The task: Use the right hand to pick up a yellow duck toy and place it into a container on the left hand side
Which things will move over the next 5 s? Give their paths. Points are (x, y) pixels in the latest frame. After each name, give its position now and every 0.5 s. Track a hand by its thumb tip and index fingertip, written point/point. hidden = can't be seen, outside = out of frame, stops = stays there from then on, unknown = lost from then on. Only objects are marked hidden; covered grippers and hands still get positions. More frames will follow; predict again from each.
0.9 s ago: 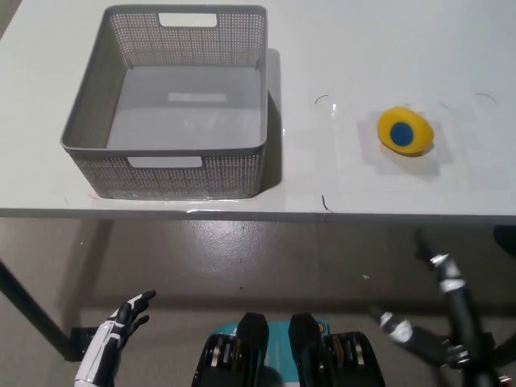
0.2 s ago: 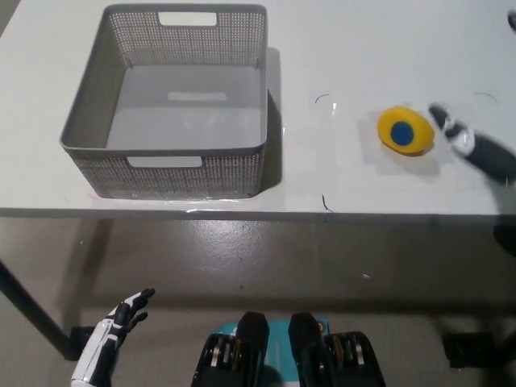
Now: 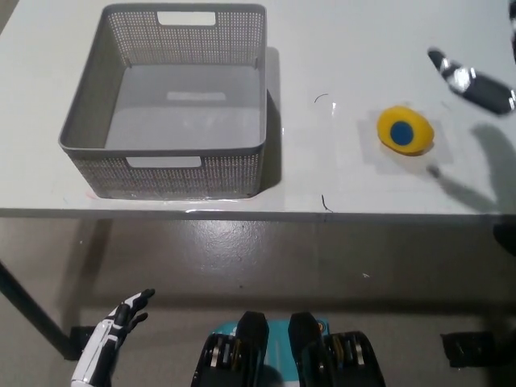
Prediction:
yellow rubber duck: (407, 130) (407, 130) (407, 130) (407, 130) (407, 130) (406, 130) (402, 129) (398, 129) (399, 125) (406, 117) (418, 94)
left robot hand: (124, 305)/(153, 291) (130, 306)/(159, 293) (139, 302)/(169, 290) (146, 301)/(176, 289) (147, 301)/(179, 290) (144, 299)/(179, 287) (148, 292)/(184, 281) (153, 287)/(189, 276) (155, 285)/(191, 274) (155, 287)/(191, 277) (154, 291)/(189, 280)
right robot hand: (431, 52)/(504, 0) (393, 39)/(426, 0) (393, 52)/(414, 12) (392, 74)/(405, 46) (390, 99)/(402, 72) (396, 119)/(406, 92) (391, 133)/(402, 101) (387, 139)/(398, 105) (390, 135)/(398, 102) (401, 129)/(408, 92) (412, 102)/(421, 70)

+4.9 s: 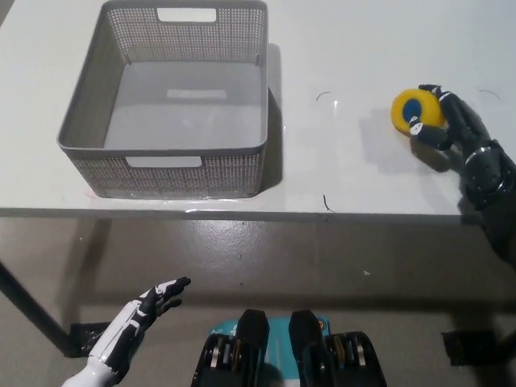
yellow rubber duck: (418, 112) (415, 22) hidden hidden (189, 6) (188, 69) (178, 105) (173, 109) stops
left robot hand: (154, 290)/(189, 280) (153, 293)/(189, 283) (153, 297)/(189, 286) (155, 297)/(190, 288) (161, 298)/(196, 290) (167, 304)/(202, 297) (169, 309)/(204, 303) (169, 312)/(203, 306) (167, 314)/(202, 308) (153, 318)/(188, 311) (132, 312)/(165, 302)
right robot hand: (412, 120)/(420, 87) (411, 29)/(424, 0) (347, 0)/(359, 0) (236, 0)/(248, 0) (192, 6)/(203, 0) (173, 45)/(201, 0) (199, 47)/(243, 0) (284, 40)/(340, 0) (361, 143)/(407, 37) (353, 309)/(404, 226) (357, 329)/(413, 270)

